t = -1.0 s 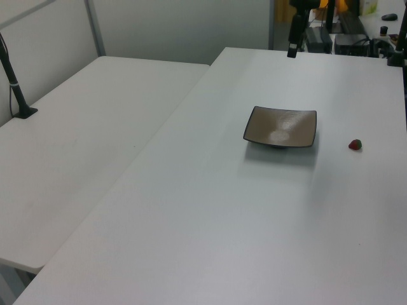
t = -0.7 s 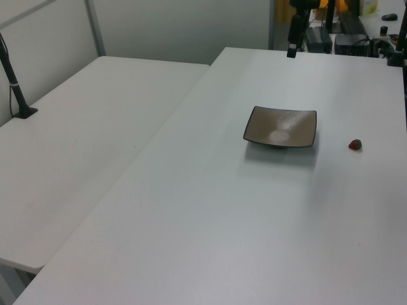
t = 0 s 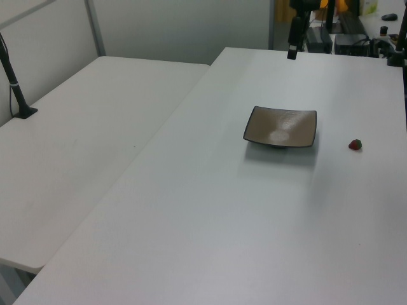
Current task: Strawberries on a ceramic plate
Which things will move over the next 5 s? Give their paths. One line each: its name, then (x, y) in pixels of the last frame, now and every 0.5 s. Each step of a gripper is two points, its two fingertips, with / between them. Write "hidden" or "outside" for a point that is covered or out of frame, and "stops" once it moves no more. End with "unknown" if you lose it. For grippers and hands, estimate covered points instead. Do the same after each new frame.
red strawberry: (355, 145) (355, 145) (355, 145) (355, 145) (355, 145) (355, 145) (355, 145) (354, 143) (354, 142) (354, 140) (351, 128)
gripper: (297, 50)/(292, 60) (303, 60)/(298, 70) (328, 66)/(333, 75) (344, 83)/(355, 93) (349, 104)/(360, 116) (346, 125)/(356, 137) (348, 136)/(356, 147) (350, 140)/(354, 145) (350, 140)/(353, 144) (351, 138)/(354, 142) (349, 131)/(352, 135)

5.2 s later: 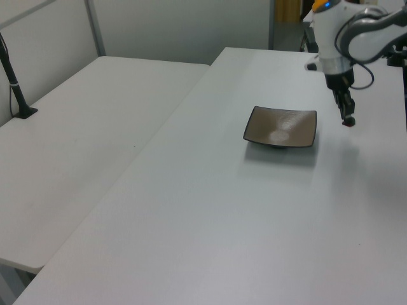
red strawberry: (348, 121) (335, 102) (315, 98) (292, 105) (283, 117) (276, 128) (277, 131) (282, 132) (289, 134) stops
gripper: (346, 120)/(349, 124) (334, 100)/(336, 103) (313, 94)/(315, 98) (291, 101)/(293, 105) (283, 114)/(285, 119) (276, 125)/(277, 130) (276, 128)/(277, 133) (279, 127)/(282, 138) (284, 121)/(289, 136) (284, 98)/(288, 116) (298, 60)/(297, 73)

